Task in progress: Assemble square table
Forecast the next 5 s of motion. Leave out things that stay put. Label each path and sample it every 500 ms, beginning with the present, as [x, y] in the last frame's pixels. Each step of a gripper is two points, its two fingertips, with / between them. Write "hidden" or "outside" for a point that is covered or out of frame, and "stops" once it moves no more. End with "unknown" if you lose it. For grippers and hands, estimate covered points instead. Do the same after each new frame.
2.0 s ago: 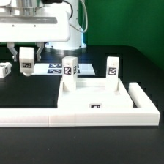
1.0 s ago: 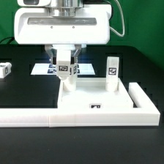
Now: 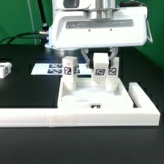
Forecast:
white table leg: [100, 68] [97, 68] [121, 67] [124, 69] [124, 73] [123, 77] [125, 81] [126, 82] [124, 81] stops
gripper: [93, 68]/[106, 68] [94, 66]/[107, 66] [116, 65]/[129, 64] [118, 67]/[131, 66] [114, 72]/[127, 72] [115, 76]/[128, 76] [118, 80]/[131, 79] [117, 81]/[130, 81] [112, 83]/[135, 81] [108, 82]/[136, 80] [110, 68]/[138, 66]

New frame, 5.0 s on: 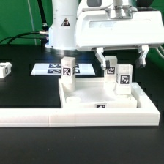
white table leg: [124, 80] [124, 80] [124, 80] [124, 81] [125, 81] [128, 81] [129, 81] stops
white square tabletop: [95, 95] [95, 95] [95, 95] [95, 95] [96, 96] [102, 94] stops
white table leg: [68, 72] [68, 72] [68, 72] [68, 72] [68, 73] [77, 71] stops
white table leg: [110, 71] [110, 71] [110, 71] [110, 71] [110, 71] [120, 71] stops
gripper: [110, 68]/[138, 66] [110, 73]/[138, 70] [109, 75]/[136, 72] [116, 75]/[129, 73] [120, 75]/[133, 74] [121, 74]/[134, 75] [121, 74]/[132, 76] [119, 74]/[141, 76] [118, 75]/[148, 75] [118, 76]/[148, 74] [120, 76]/[144, 73]

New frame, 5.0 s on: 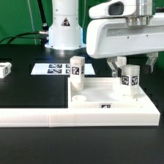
gripper: [120, 76]/[144, 73] [126, 76]/[136, 74] [124, 77]/[136, 76] [124, 77]/[137, 77] [125, 77]/[136, 78] [125, 76]/[138, 79] [118, 76]/[145, 79] [117, 77]/[148, 77] [117, 79]/[145, 76] [120, 79]/[137, 77] [122, 79]/[134, 77]

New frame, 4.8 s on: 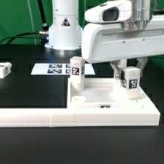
gripper: [123, 79]/[135, 77] [121, 79]/[134, 78] [125, 78]/[138, 79] [128, 77]/[137, 80] [122, 76]/[142, 80] [116, 77]/[146, 78] [117, 77]/[147, 76] [119, 78]/[145, 74] [124, 77]/[138, 75] [125, 76]/[138, 76] [127, 75]/[139, 77]

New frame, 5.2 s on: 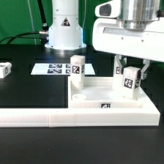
white table leg: [131, 83] [131, 84] [131, 84] [131, 84] [131, 84] [130, 84] [128, 84] stops
gripper: [128, 75]/[139, 78] [124, 73]/[146, 78] [121, 74]/[151, 77] [119, 75]/[148, 75] [118, 77]/[143, 74] [120, 77]/[136, 74] [122, 76]/[134, 75] [123, 76]/[136, 76] [125, 74]/[137, 77] [125, 74]/[134, 78] [118, 73]/[143, 79]

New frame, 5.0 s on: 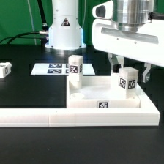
gripper: [118, 73]/[143, 79] [116, 75]/[146, 77] [120, 76]/[148, 74] [118, 78]/[141, 73] [123, 77]/[136, 75] [124, 76]/[137, 76] [123, 75]/[136, 77] [125, 75]/[136, 78] [117, 72]/[141, 79] [116, 75]/[145, 77] [118, 77]/[147, 75]

